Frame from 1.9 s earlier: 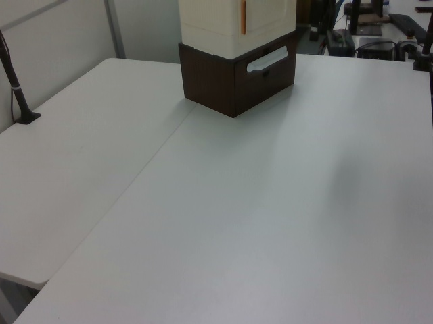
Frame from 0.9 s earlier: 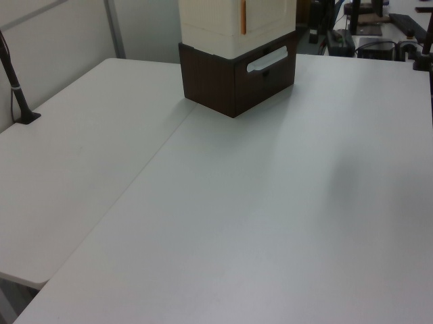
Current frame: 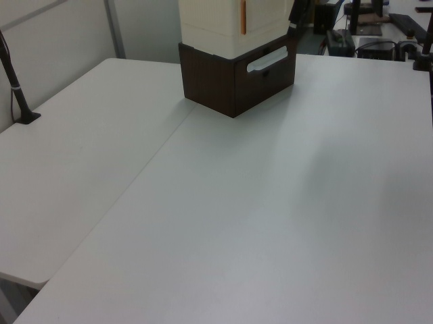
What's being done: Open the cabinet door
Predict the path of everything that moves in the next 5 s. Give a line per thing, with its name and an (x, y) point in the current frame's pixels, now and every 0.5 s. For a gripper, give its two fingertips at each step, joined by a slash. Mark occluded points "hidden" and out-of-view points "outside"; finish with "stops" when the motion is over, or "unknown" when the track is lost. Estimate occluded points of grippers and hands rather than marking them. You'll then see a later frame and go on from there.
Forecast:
gripper: (297, 25)/(289, 35) (269, 12)/(260, 17) (262, 10)/(254, 13) (252, 2)/(244, 4) (251, 1)/(243, 3) (248, 2)/(241, 5) (244, 4)/(242, 4) (244, 3)/(242, 4) (249, 5)/(246, 5) (254, 6)/(252, 7) (257, 7)/(255, 8)

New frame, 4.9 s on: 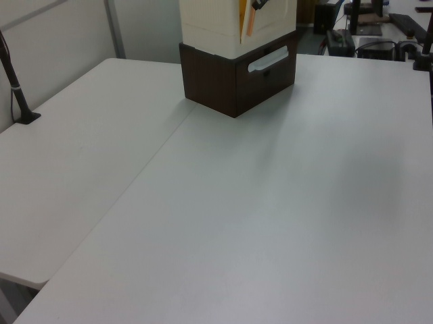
cream cabinet door with orange handle: (267, 14) (274, 14) (283, 15) (295, 15) (303, 15) (306, 14) (308, 14) (317, 12) (325, 10) (328, 8) (329, 8)
gripper: (256, 7)/(254, 8) (262, 9)/(259, 10) (294, 9)/(288, 12) (329, 1)/(319, 8) outside outside outside outside/(333, 1) outside outside outside

